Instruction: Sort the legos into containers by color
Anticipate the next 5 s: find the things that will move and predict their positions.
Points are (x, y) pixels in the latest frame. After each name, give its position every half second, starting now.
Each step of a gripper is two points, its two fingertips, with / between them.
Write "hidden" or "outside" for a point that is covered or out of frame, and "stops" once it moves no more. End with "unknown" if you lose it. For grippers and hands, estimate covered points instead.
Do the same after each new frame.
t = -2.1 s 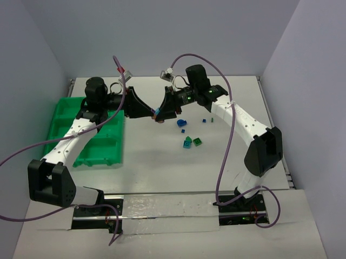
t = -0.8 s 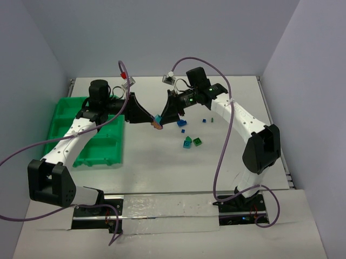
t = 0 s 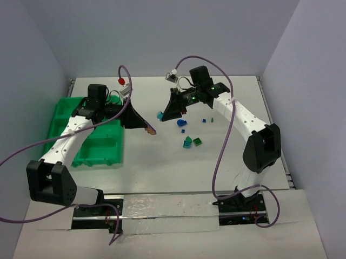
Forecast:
purple and orange lego piece: (150, 129) (102, 124) (68, 135) (68, 141) (71, 143) (72, 149) (72, 154) (72, 154) hidden hidden hidden
teal lego brick: (160, 115) (164, 113) (164, 113) (165, 114) (165, 114) (161, 115) (155, 118) (146, 123) (143, 126) (133, 125) (116, 121)
robot's left gripper: (146, 122)/(147, 125) (98, 120)/(103, 121) (58, 133)/(65, 133) (65, 138)/(71, 138) (67, 139)/(73, 139) (66, 135)/(79, 135) (110, 111)/(119, 112) (134, 118)/(138, 114) (141, 124)/(144, 122) (143, 123)/(144, 122) (123, 117)/(125, 116)
robot's right gripper: (162, 119)/(162, 117) (165, 117)/(165, 114) (165, 118)/(166, 115) (166, 118)/(167, 116) (166, 119)/(167, 116) (162, 119)/(163, 116) (154, 122)/(156, 118) (145, 130)/(147, 124) (143, 130)/(145, 124) (143, 130)/(146, 124) (147, 127)/(156, 113)

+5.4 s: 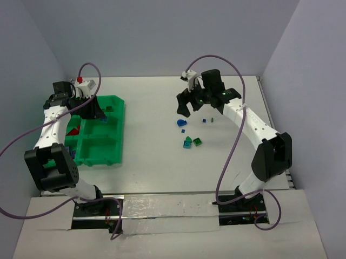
teal lego brick: (103, 118) (100, 122) (96, 126) (96, 129) (94, 131) (93, 133) (93, 133) (93, 133) hidden hidden hidden
teal square lego brick: (187, 144) (187, 144) (187, 144) (187, 144) hidden hidden hidden hidden (165, 113) (166, 109) (151, 108)
robot's left gripper: (101, 116)/(105, 116) (91, 115)/(95, 115) (93, 123)/(97, 123) (90, 125)/(104, 126) (90, 125)/(104, 125) (90, 120)/(104, 120) (97, 110)/(111, 111) (129, 106)/(139, 113) (157, 103)/(164, 115) (163, 104)/(169, 113) (163, 108)/(167, 113)
robot's right gripper: (177, 112)/(188, 101) (187, 131)/(195, 119) (191, 142)/(195, 134) (187, 146)/(189, 139) (185, 151)/(187, 142) (185, 144)/(186, 139) (183, 137)/(184, 134) (167, 119)/(169, 118) (163, 112)/(163, 114) (162, 108)/(162, 110) (162, 103)/(164, 110)

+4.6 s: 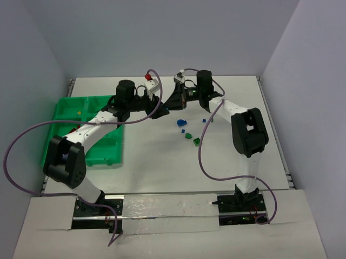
teal square lego brick: (166, 108) (145, 108) hidden hidden hidden (100, 129) (113, 129) stops
robot's left gripper: (165, 106)/(169, 111) (156, 107)/(160, 112) (105, 116)/(112, 118) (92, 127)/(100, 128) (93, 129)/(101, 129) (94, 128)/(103, 129) (96, 123)/(107, 124) (134, 103)/(142, 106) (135, 104)/(143, 106) (134, 105)/(142, 107) (131, 105)/(140, 107)
robot's right gripper: (162, 107)/(163, 109) (166, 103)/(168, 110) (183, 111)/(193, 107) (193, 127)/(203, 120) (194, 128)/(205, 120) (194, 129)/(204, 122) (193, 128)/(203, 120) (191, 125)/(201, 117) (184, 124)/(190, 121) (177, 123)/(188, 117) (175, 128)/(186, 121)

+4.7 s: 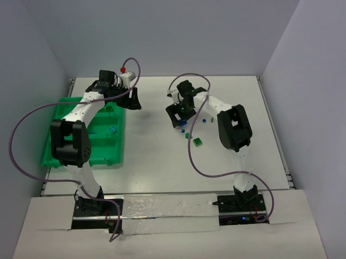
blue rounded lego piece: (182, 123) (182, 123) (182, 123) (178, 123) (170, 122) (167, 122) (166, 123) (164, 123) (161, 124) (147, 126) (120, 135)
robot's left gripper: (133, 105)/(141, 107) (131, 106)/(140, 108) (130, 106)/(139, 108) (135, 109)/(142, 114) (148, 106)/(151, 117) (156, 107)/(157, 122) (161, 112)/(160, 125) (164, 119)/(163, 126) (165, 124)/(165, 124) (148, 123)/(148, 123) (117, 135)/(117, 135)
robot's right gripper: (174, 127)/(185, 120) (177, 127)/(187, 121) (178, 127)/(185, 122) (175, 123)/(181, 120) (168, 118)/(170, 114) (166, 127)/(168, 124) (165, 128)/(166, 125) (163, 128)/(165, 125) (161, 129)/(164, 122) (172, 119)/(177, 112) (184, 128)/(192, 121)

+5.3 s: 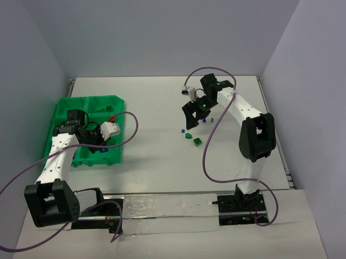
green square lego brick: (197, 142) (197, 142) (197, 142) (197, 142) (198, 142) (190, 127) (173, 110) (170, 103) (171, 101) (172, 99) (170, 97)
robot's left gripper: (105, 146)/(106, 147) (99, 144)/(102, 151) (101, 123)/(105, 131) (103, 121)/(108, 129) (105, 118)/(110, 126) (107, 99)/(117, 107) (140, 97)/(149, 107) (158, 97)/(167, 104) (163, 97)/(171, 99) (168, 96)/(175, 97) (170, 97)/(173, 98)
robot's right gripper: (187, 129)/(196, 120) (191, 129)/(199, 121) (186, 133)/(192, 127) (192, 144)/(202, 135) (196, 141)/(200, 138) (189, 129)/(192, 127) (170, 106)/(173, 107) (169, 100)/(173, 102) (170, 96)/(174, 100) (170, 95)/(173, 98) (168, 90)/(176, 98)

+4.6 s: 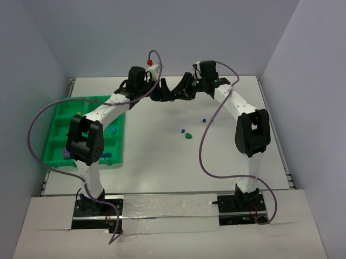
green square lego brick: (172, 98) (166, 96) (115, 91) hidden (99, 105) (107, 108) stops
tiny green lego piece: (212, 120) (212, 120) (212, 120) (212, 120) (212, 120) (212, 120) (212, 120) (212, 120) (212, 120) (212, 120) (206, 110)
robot's left gripper: (169, 96)/(175, 97) (167, 97)/(170, 97) (112, 92)/(115, 92) (95, 104)/(99, 104) (98, 105)/(102, 105) (99, 102)/(108, 103) (123, 91)/(130, 95) (120, 91)/(128, 95) (119, 91)/(127, 95) (118, 91)/(126, 95) (123, 90)/(135, 96)
robot's right gripper: (170, 94)/(173, 97) (169, 89)/(178, 98) (184, 93)/(198, 92) (188, 107)/(202, 101) (188, 116)/(200, 107) (194, 115)/(207, 108) (214, 121)/(224, 120) (211, 120)/(220, 120) (211, 119)/(216, 119) (211, 121)/(213, 121) (207, 115)/(207, 115)

